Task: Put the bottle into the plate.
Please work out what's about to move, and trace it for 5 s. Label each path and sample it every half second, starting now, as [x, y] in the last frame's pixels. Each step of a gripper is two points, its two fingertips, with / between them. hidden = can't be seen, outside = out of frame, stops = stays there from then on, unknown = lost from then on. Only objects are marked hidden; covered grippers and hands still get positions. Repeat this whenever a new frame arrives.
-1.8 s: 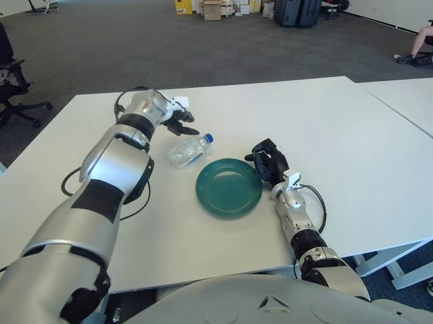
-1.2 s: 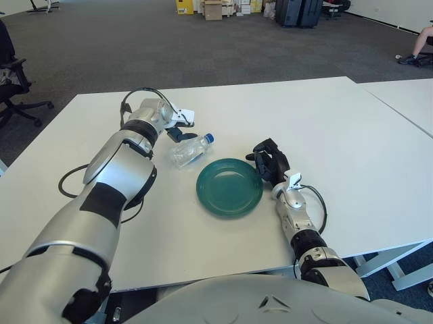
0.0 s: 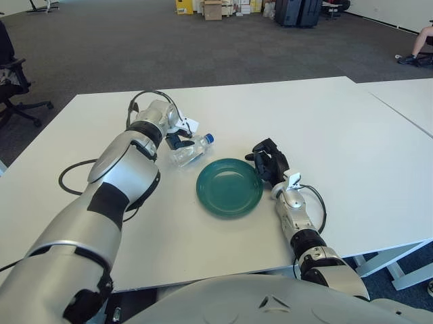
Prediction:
clear plastic bottle with blue cap: [191, 151] [193, 152] [194, 153] [194, 153] [194, 153] [194, 155] [192, 158] [192, 158] [192, 158] [196, 158] [199, 156]
round green plate: [229, 188] [229, 188] [229, 188] [229, 188] [229, 188] [230, 189] [231, 190] [231, 190] [231, 190] [234, 201] [237, 204]
left gripper: [194, 143]/[191, 134] [201, 137]/[198, 128] [207, 126]/[204, 115] [204, 123]/[205, 104] [199, 140]/[204, 119] [194, 156]/[200, 135] [190, 167]/[199, 145] [190, 167]/[198, 147] [189, 168]/[198, 148] [190, 167]/[204, 145] [192, 164]/[213, 139]

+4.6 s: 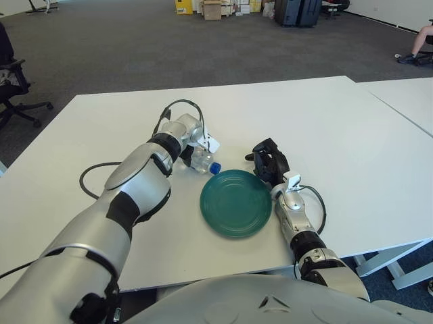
clear plastic bottle with blue cap: [197, 159] [200, 155] [189, 151] [176, 149] [163, 150] [162, 147] [166, 141] [169, 134] [170, 118] [182, 87] [205, 94]
left gripper: [189, 167]/[206, 144] [193, 163]/[215, 138] [189, 162]/[200, 127] [179, 161]/[182, 122] [168, 161]/[169, 126] [169, 158]/[168, 128] [175, 150]/[169, 123] [179, 143]/[169, 116] [182, 125]/[168, 99] [194, 96]/[177, 68] [217, 105]/[205, 71]

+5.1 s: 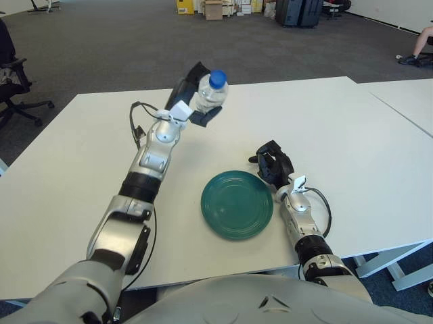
clear plastic bottle with blue cap: [210, 96] [225, 115] [226, 126] [228, 146] [227, 165] [226, 173] [225, 173] [227, 183] [227, 190] [231, 197] [236, 204]
left gripper: [222, 107]/[210, 72] [233, 131]/[235, 96] [232, 143]/[239, 111] [230, 164]/[246, 133] [223, 181]/[242, 154] [219, 187]/[240, 163] [217, 186]/[237, 164] [219, 195]/[240, 173] [219, 200]/[242, 180] [222, 204]/[245, 187] [225, 209]/[249, 194]

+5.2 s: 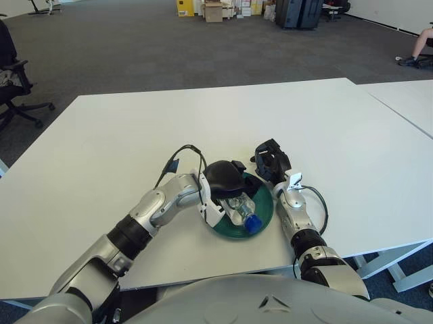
clear plastic bottle with blue cap: [238, 207] [232, 199] [230, 196] [230, 196] [234, 202] [239, 201] [240, 197] stops
round green plate: [238, 205] [234, 197] [233, 194] [234, 194] [236, 200] [237, 204] stops
left gripper: [227, 211]/[251, 196] [220, 204]/[246, 191] [218, 202]/[244, 188] [218, 203]/[245, 188] [221, 210]/[254, 185] [228, 211]/[265, 174] [229, 197]/[262, 153] [224, 166]/[246, 113] [208, 133]/[213, 83] [183, 105]/[170, 65] [178, 122]/[166, 95]
right gripper: [250, 160]/[261, 171] [250, 160]/[262, 171] [249, 160]/[262, 171] [249, 159]/[261, 170] [250, 157]/[262, 168] [251, 155]/[265, 167] [250, 146]/[263, 145] [251, 143]/[260, 134] [252, 148]/[262, 147] [252, 153]/[265, 165] [252, 153]/[265, 166]

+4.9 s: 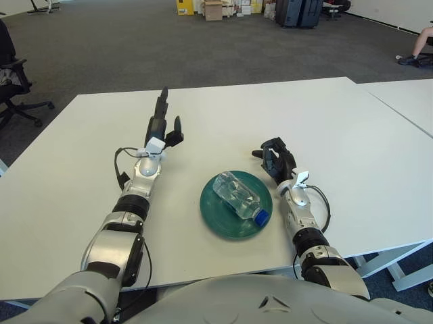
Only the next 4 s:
left gripper: [178, 116]/[166, 87] [181, 147]/[169, 125] [181, 149]/[174, 139] [183, 149]/[180, 143] [188, 150]/[186, 145] [191, 152]/[190, 148] [195, 155]/[195, 151] [198, 159]/[199, 155] [200, 161]/[202, 157]

